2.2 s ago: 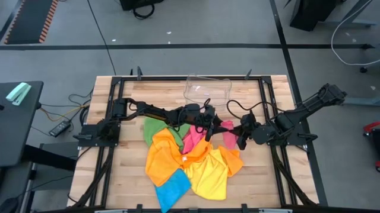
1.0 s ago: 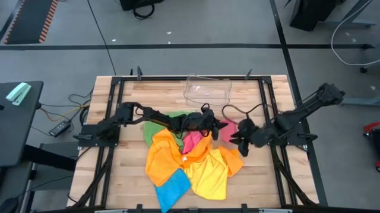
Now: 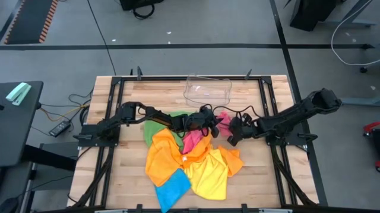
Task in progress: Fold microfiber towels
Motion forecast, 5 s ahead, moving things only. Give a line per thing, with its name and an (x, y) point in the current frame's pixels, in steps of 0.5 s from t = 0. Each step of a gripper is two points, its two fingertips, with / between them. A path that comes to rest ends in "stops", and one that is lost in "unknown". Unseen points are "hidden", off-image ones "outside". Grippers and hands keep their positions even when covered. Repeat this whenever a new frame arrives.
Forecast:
robot's left gripper: (222, 118)/(223, 119) (220, 119)/(220, 120) (220, 118)/(221, 119) (221, 118)/(221, 119) (222, 121)/(223, 122) (225, 118)/(225, 119) (225, 119)/(225, 120) (223, 121)/(223, 123) (223, 120)/(224, 121) (223, 120)/(224, 121) (223, 132)/(223, 134)
robot's right gripper: (229, 128)/(230, 127) (224, 130)/(224, 129) (223, 136)/(224, 135) (224, 143)/(224, 142) (235, 132)/(236, 130) (229, 136)/(230, 134) (228, 141)/(228, 140) (233, 140)/(234, 138) (221, 136)/(221, 134) (222, 130)/(223, 129) (221, 131)/(222, 129)

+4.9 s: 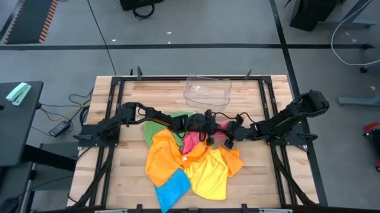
robot's left gripper: (224, 130)/(224, 131) (222, 134)/(222, 136) (220, 136)/(220, 138) (219, 136)/(219, 142) (219, 136)/(219, 143) (220, 135)/(219, 143) (221, 138)/(220, 146) (217, 138)/(216, 145) (217, 142)/(215, 149) (222, 143)/(221, 149) (222, 136)/(223, 142)
robot's right gripper: (221, 130)/(222, 128) (222, 133)/(223, 132) (223, 137)/(224, 136) (226, 139)/(226, 138) (219, 134)/(220, 133) (221, 144)/(222, 142) (222, 138)/(222, 136) (225, 139)/(225, 137) stops

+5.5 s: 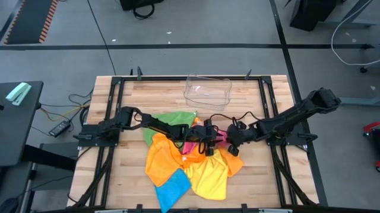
orange towel: (214, 153) (214, 153) (214, 153) (214, 155) (213, 157) (211, 157) (207, 159) (201, 158) stops
yellow towel: (208, 176) (208, 176) (208, 176) (208, 177) (208, 178) (205, 179) (201, 182) (197, 179) stops
orange towel: (163, 157) (163, 157) (163, 157) (163, 157) (163, 157) (161, 157) (157, 159) (154, 159) stops
blue towel: (172, 189) (172, 189) (172, 189) (172, 189) (171, 189) (169, 189) (165, 191) (161, 190) stops
robot's left gripper: (223, 136)/(223, 140) (223, 137)/(223, 141) (224, 141)/(224, 145) (221, 148)/(221, 153) (219, 153)/(218, 157) (215, 154)/(214, 158) (210, 160)/(209, 163) (206, 152)/(206, 154) (206, 158)/(206, 159) stops
robot's right gripper: (225, 141)/(226, 139) (227, 140)/(227, 139) (225, 132)/(227, 128) (222, 137)/(227, 132) (223, 135)/(226, 129) (217, 143)/(218, 134) (219, 146)/(220, 137) (218, 146)/(219, 137) (219, 145)/(219, 136) (221, 145)/(221, 137) (223, 140)/(223, 136)

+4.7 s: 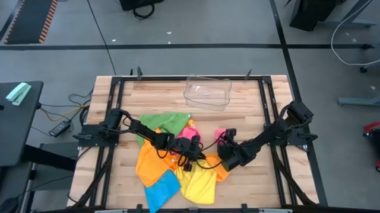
pink towel: (222, 136) (224, 135) (225, 131) (219, 114) (217, 107) (216, 102) (215, 97) (216, 97) (218, 98) (219, 99) (221, 100)
orange towel: (202, 159) (203, 159) (204, 159) (204, 159) (204, 152) (205, 144) (206, 136) stops
yellow towel: (197, 181) (197, 181) (197, 181) (197, 181) (199, 175) (200, 168) (202, 161) stops
pink towel: (186, 140) (186, 140) (186, 140) (186, 140) (185, 137) (184, 135) (182, 132) stops
robot's left gripper: (206, 159)/(206, 160) (206, 160)/(205, 161) (206, 160)/(205, 161) (206, 158)/(206, 159) (208, 141)/(208, 141) (208, 122)/(208, 123) stops
robot's right gripper: (221, 144)/(222, 136) (223, 138)/(223, 137) (224, 134)/(224, 133) (218, 119)/(218, 118) (214, 100)/(214, 99) (212, 95)/(212, 94) (211, 98)/(211, 97) (214, 97)/(214, 96) (216, 101)/(215, 97) stops

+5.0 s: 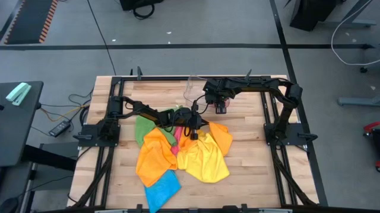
robot's right gripper: (217, 103)/(217, 97) (217, 104)/(217, 97) (218, 107)/(219, 100) (215, 107)/(217, 100) (215, 109)/(217, 102) (216, 110)/(218, 104) (217, 109)/(219, 103) (220, 109)/(222, 103) (219, 101)/(219, 100) (217, 107)/(217, 106) (216, 109)/(217, 108)

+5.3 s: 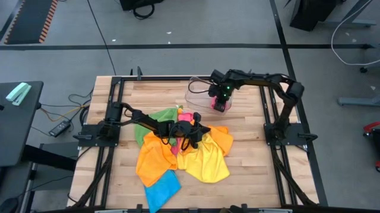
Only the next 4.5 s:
orange towel: (207, 137) (207, 137) (207, 137) (207, 137) (204, 138) (200, 139) (198, 140) (196, 139) (197, 134) (200, 136)
yellow towel: (202, 159) (202, 159) (202, 159) (202, 159) (202, 161) (201, 163) (200, 165) (197, 165) (195, 162) (195, 162)
robot's left gripper: (210, 129)/(210, 130) (211, 130)/(211, 131) (210, 128)/(210, 129) (212, 128)/(212, 128) (204, 124)/(204, 124) (193, 148)/(192, 149) (190, 139)/(190, 140) (181, 131)/(181, 131) (196, 117)/(196, 117) (200, 118)/(201, 119)
robot's right gripper: (217, 106)/(217, 105) (217, 105)/(219, 101) (213, 103)/(214, 98) (217, 126)/(217, 121) (216, 133)/(217, 127) (218, 143)/(219, 138) (220, 152)/(221, 146) (215, 153)/(216, 147) (220, 153)/(220, 146) (224, 153)/(224, 146)

